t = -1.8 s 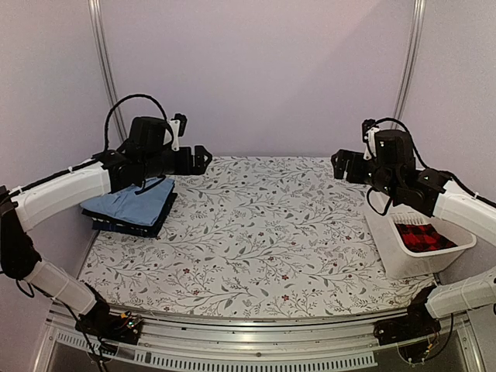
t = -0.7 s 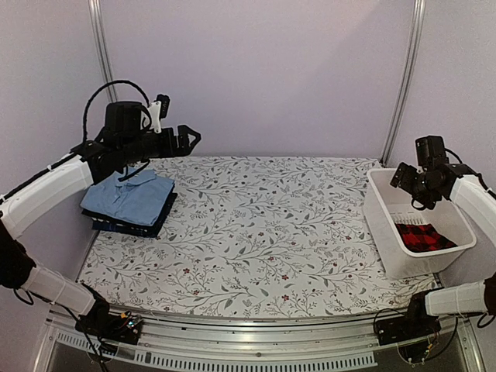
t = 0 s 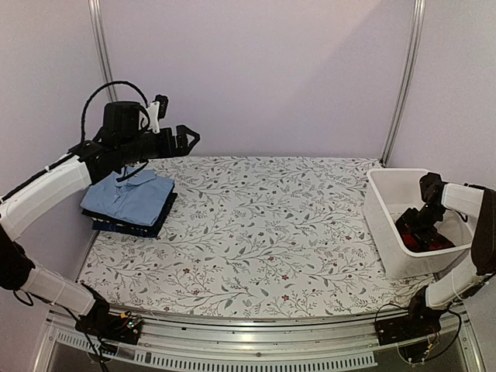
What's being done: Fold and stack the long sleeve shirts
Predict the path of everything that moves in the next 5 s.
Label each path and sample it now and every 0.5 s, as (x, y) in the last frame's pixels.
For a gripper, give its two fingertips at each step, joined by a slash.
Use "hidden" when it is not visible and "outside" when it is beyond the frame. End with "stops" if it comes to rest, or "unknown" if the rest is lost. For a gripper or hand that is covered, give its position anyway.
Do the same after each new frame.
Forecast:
red and black plaid shirt: (421, 241) (412, 230) (409, 216) (386, 162) (357, 119) (311, 155) (272, 192) (269, 229) (267, 240) (265, 240) (265, 234)
white plastic laundry basket: (415, 222) (407, 212) (405, 206) stops
robot's left gripper: (173, 141)/(198, 137) (167, 138)/(193, 134) (166, 140)/(192, 136) (167, 141)/(192, 136) (170, 142)/(195, 137) (184, 143)/(205, 141) (185, 145)/(204, 144) (218, 202)/(237, 209) (237, 234)/(257, 244) (237, 226)/(257, 236) (226, 200)/(247, 208)
robot's right gripper: (399, 230)/(415, 247) (398, 227)/(398, 227) (401, 194)/(401, 195) (396, 146)/(396, 146) (361, 85)/(361, 85) (297, 118)/(297, 118) (271, 132)/(288, 136) (289, 215)/(308, 210) (308, 239)/(322, 238) (307, 237)/(307, 237) (259, 159)/(259, 159)

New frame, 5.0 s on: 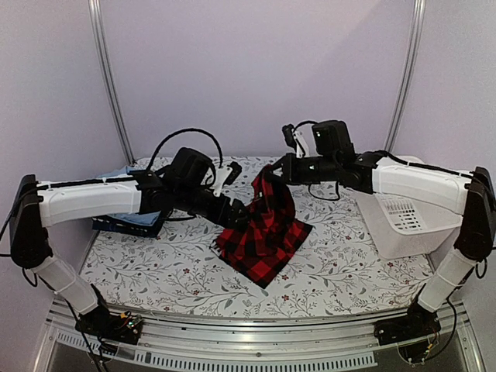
red and black plaid shirt: (265, 234) (262, 227) (263, 228) (263, 228) (263, 228) (263, 228) (258, 219) (261, 169) (271, 107) (263, 188) (235, 234)
robot's left gripper: (230, 209)/(250, 217) (210, 187)/(232, 190) (228, 209)/(248, 210) (245, 223)/(269, 226) (248, 226)/(256, 227) (237, 210)/(237, 210) (215, 185)/(215, 185) (191, 124)/(191, 124) (152, 38)/(152, 38) (171, 93)/(172, 93) (172, 166)/(187, 160)
robot's right gripper: (267, 172)/(267, 172) (258, 151)/(258, 151) (269, 155)/(282, 159) (284, 181)/(301, 183) (275, 203)/(291, 204) (270, 210)/(281, 211) (290, 195)/(290, 195) (333, 117)/(333, 117) (395, 33)/(395, 33) (340, 86)/(343, 87) (307, 170)/(326, 170)

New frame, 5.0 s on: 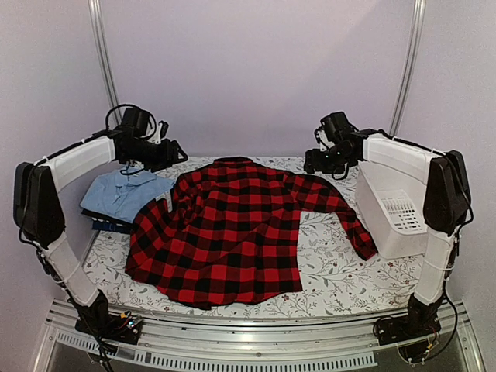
red and black plaid shirt: (235, 234) (235, 234) (242, 237) (249, 240) (256, 243) (256, 243) (256, 239) (257, 237) (259, 236) stops
robot's left gripper: (174, 165)/(188, 160) (204, 212)/(219, 209) (218, 236)/(234, 236) (248, 252)/(264, 252) (212, 211)/(229, 209) (194, 201)/(207, 200) (198, 192)/(210, 191) (201, 188)/(213, 187) (201, 188)/(213, 187) (186, 174)/(201, 171) (145, 217)/(163, 209)
robot's right gripper: (303, 169)/(322, 170) (270, 222)/(281, 222) (284, 232)/(289, 232) (317, 231)/(324, 231) (300, 219)/(312, 218) (288, 198)/(300, 198) (299, 193)/(310, 195) (287, 169)/(295, 171) (293, 177)/(300, 180) (300, 172)/(309, 178) (277, 162)/(295, 167)

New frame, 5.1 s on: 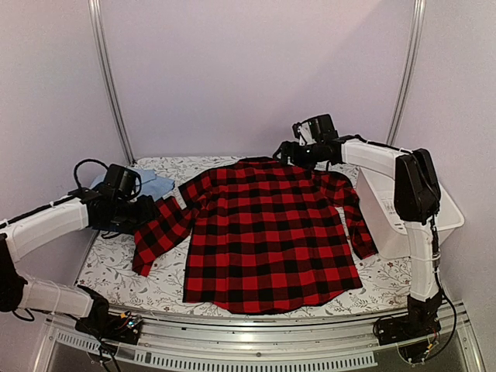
red and black plaid shirt: (261, 235) (261, 235) (265, 235) (269, 235) (273, 236) stops
robot's left gripper: (142, 222)/(159, 212) (127, 254)/(143, 241) (139, 256)/(142, 254) (147, 206)/(147, 206) (207, 182)/(207, 182) (247, 206)/(253, 207) (242, 210)/(250, 211) (237, 229)/(246, 230) (241, 232)/(248, 232) (254, 231)/(254, 231) (278, 231)/(280, 231)
robot's right gripper: (274, 157)/(292, 162) (268, 145)/(289, 147) (269, 148)/(289, 149) (268, 149)/(289, 149) (271, 159)/(293, 159) (281, 184)/(305, 183) (282, 191)/(306, 190) (284, 192)/(307, 191) (284, 193)/(308, 192) (283, 193)/(306, 192) (286, 210)/(309, 209)

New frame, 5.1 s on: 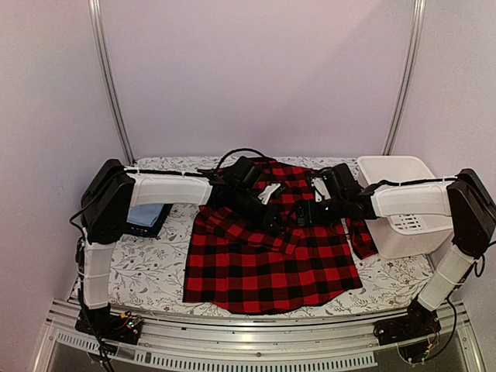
red and black plaid shirt: (275, 238) (275, 238) (275, 238) (275, 238) (275, 238) (275, 238) (274, 238) (268, 241) (270, 238) (277, 231) (282, 231)
robot's left gripper: (283, 230)/(285, 230) (265, 232)/(268, 232) (248, 222)/(252, 222) (203, 240)/(210, 239) (178, 276)/(188, 274) (178, 289)/(189, 287) (190, 297)/(190, 297) (169, 295)/(169, 295) (177, 283)/(177, 283) (202, 275)/(202, 275) (230, 279)/(230, 279)
robot's right gripper: (288, 217)/(311, 217) (289, 228)/(305, 231) (289, 237)/(303, 240) (287, 236)/(298, 239) (287, 235)/(294, 237) (289, 235)/(290, 235) (287, 235)/(287, 235) (275, 211)/(275, 211) (272, 125)/(272, 125) (286, 102)/(286, 102) (309, 106)/(309, 106)

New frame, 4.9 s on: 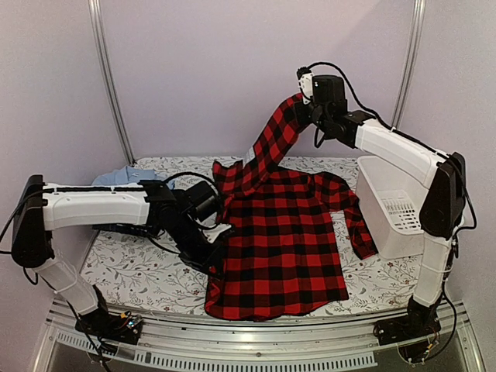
red and black plaid shirt: (281, 230) (284, 232) (284, 234) (284, 237) stops
robot's left gripper: (222, 278)/(222, 278) (241, 286)/(241, 286) (244, 290)/(249, 292) (241, 261)/(251, 263) (218, 186)/(226, 185) (229, 175)/(236, 173) (238, 182)/(242, 181) (237, 183)/(242, 182) (229, 173)/(234, 171) (215, 180)/(220, 178) (213, 183)/(219, 181)
robot's right gripper: (304, 102)/(304, 102) (319, 104)/(319, 104) (314, 113)/(314, 113) (303, 136)/(303, 136) (290, 164)/(290, 164) (293, 173)/(293, 173) (322, 157)/(322, 157) (297, 180)/(297, 180) (250, 228)/(250, 228) (243, 247)/(243, 247) (239, 264)/(239, 264)

